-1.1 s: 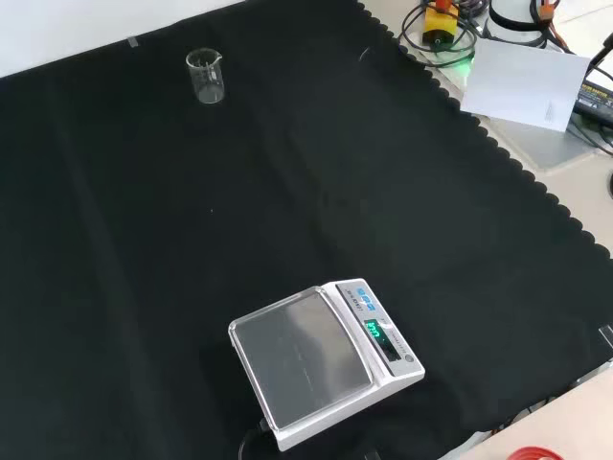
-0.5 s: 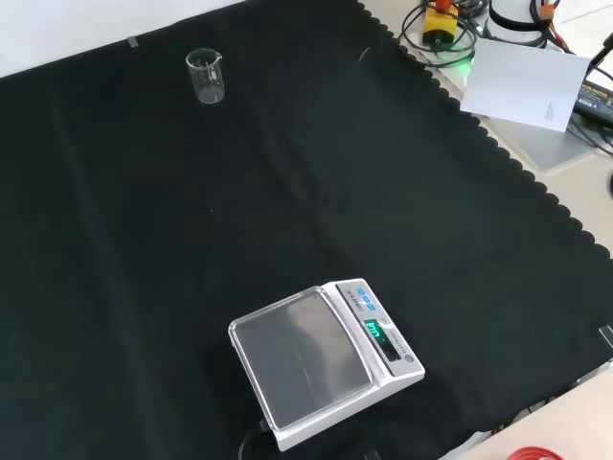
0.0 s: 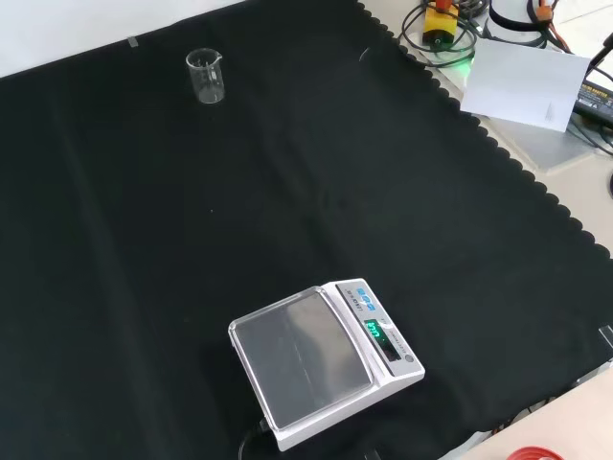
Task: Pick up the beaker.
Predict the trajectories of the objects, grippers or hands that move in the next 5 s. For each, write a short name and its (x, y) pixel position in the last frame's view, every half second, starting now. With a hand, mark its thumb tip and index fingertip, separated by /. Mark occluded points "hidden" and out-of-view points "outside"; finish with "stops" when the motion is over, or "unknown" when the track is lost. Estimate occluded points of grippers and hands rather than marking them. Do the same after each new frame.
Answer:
clear glass beaker: (206, 76) (206, 76) (206, 76) (206, 76) (206, 76) (205, 75) (203, 74) (202, 74) (200, 73) (193, 76) (187, 80)
robot hand: outside outside (222, 4)/(274, 38) (201, 13)/(258, 48) (181, 21)/(242, 57) (168, 40)/(225, 71) (168, 55)/(217, 80) (180, 64)/(216, 83) (179, 62)/(214, 83) (171, 65)/(209, 85) (165, 69)/(205, 89)

